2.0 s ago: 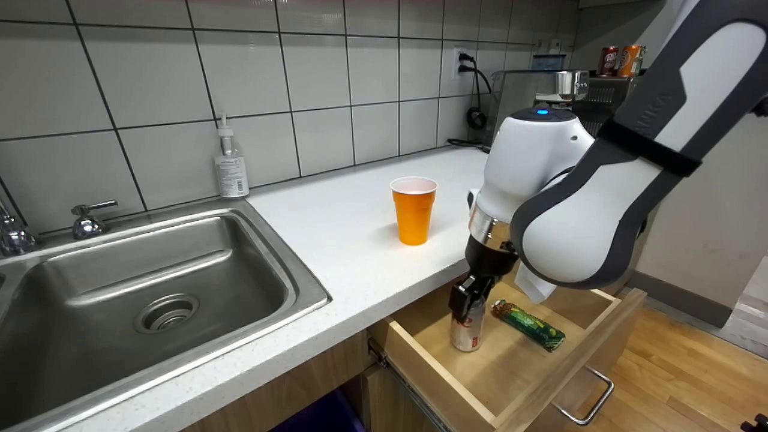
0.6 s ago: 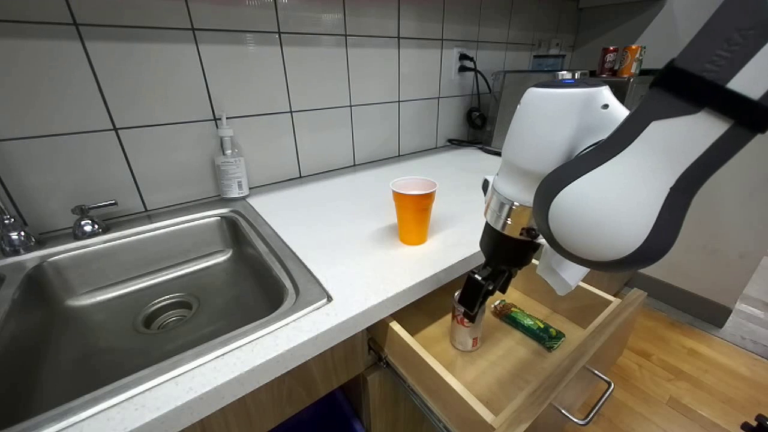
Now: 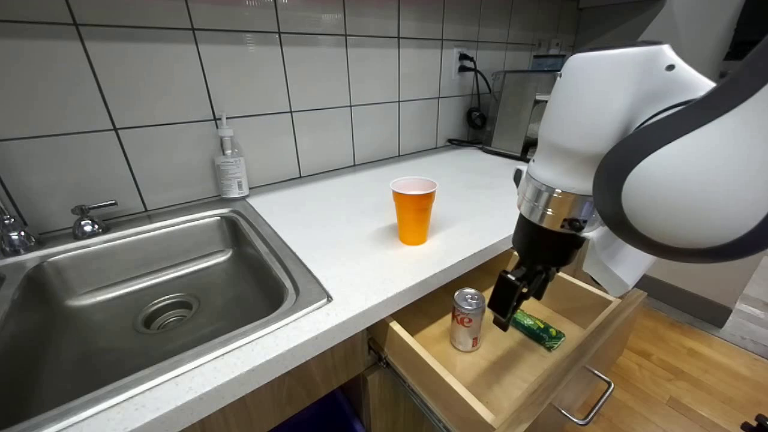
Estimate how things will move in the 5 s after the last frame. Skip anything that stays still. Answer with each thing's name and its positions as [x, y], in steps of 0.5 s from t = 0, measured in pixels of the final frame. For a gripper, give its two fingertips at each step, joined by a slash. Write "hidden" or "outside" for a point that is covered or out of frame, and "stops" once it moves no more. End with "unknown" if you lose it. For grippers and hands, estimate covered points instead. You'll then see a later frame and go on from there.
gripper: [531, 296]/[502, 325] [581, 320]/[549, 353] [600, 318]/[563, 347] [603, 317]/[564, 344] [602, 320]/[563, 347] [597, 327]/[555, 348] [602, 335]/[553, 351] [609, 344]/[553, 351] [614, 353]/[552, 353] [613, 363]/[549, 359] [609, 367]/[545, 358]

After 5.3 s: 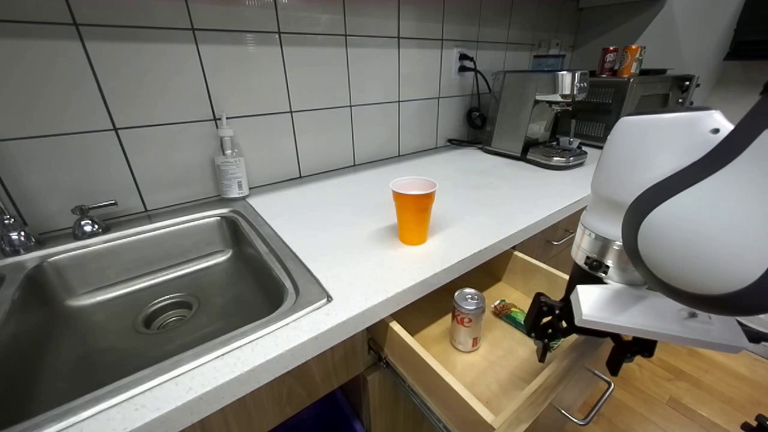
wooden drawer with metal handle: [509, 352] [509, 352] [509, 352] [509, 352] [509, 352] [507, 351] [501, 347] [494, 344] [487, 340] [480, 336] [474, 332]
silver Diet Coke can: [467, 319] [467, 319] [467, 319] [467, 319] [467, 319] [466, 318] [460, 314] [453, 310] [447, 304] [442, 301] [439, 299]
green wrapped snack bar: [528, 325] [528, 325] [528, 325] [528, 325] [528, 325] [526, 324] [520, 320] [513, 315] [505, 309] [498, 304] [491, 300]
gripper: [606, 368]/[542, 359] [605, 369]/[541, 360] [599, 374]/[533, 353] [595, 376]/[530, 346] [589, 369]/[526, 337] [586, 365]/[526, 335] [580, 358]/[523, 328] [571, 347]/[517, 319] [563, 336]/[512, 309] [556, 326]/[507, 300] [547, 320]/[500, 296]

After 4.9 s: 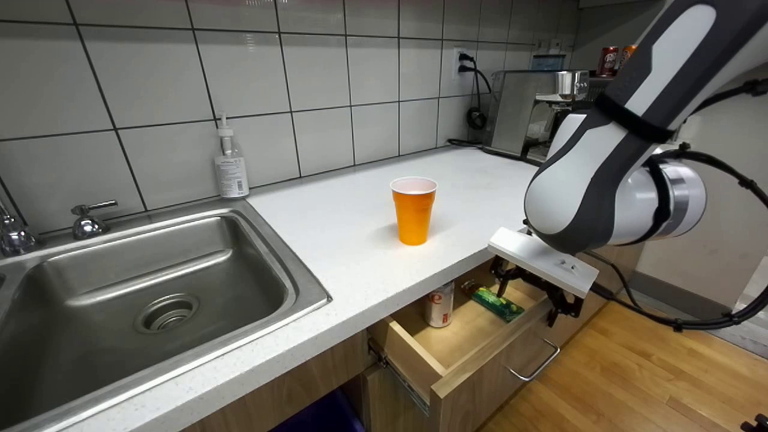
wooden drawer with metal handle: [475, 334] [471, 330] [466, 327] stops
green wrapped snack bar: [493, 301] [487, 297] [482, 294] stops
gripper: [549, 321]/[502, 297] [543, 317]/[497, 293] [538, 312]/[493, 289] [534, 308]/[490, 287] [536, 308]/[492, 287] [533, 303]/[487, 282] [550, 308]/[499, 285] [593, 311]/[533, 295] [624, 303]/[565, 304] [613, 297]/[559, 302] [612, 297]/[558, 303]

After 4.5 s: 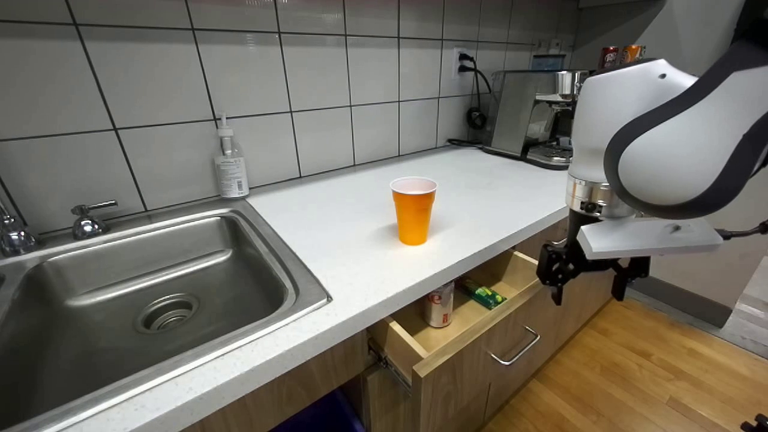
gripper: [613, 297]/[559, 302] [612, 297]/[558, 303] [607, 297]/[555, 307] [584, 294]/[538, 307] [579, 293]/[535, 306] [577, 289]/[534, 301] [576, 284]/[533, 296] [574, 282]/[534, 296] [585, 289]/[543, 304] [597, 284]/[555, 301] [588, 262]/[548, 280]

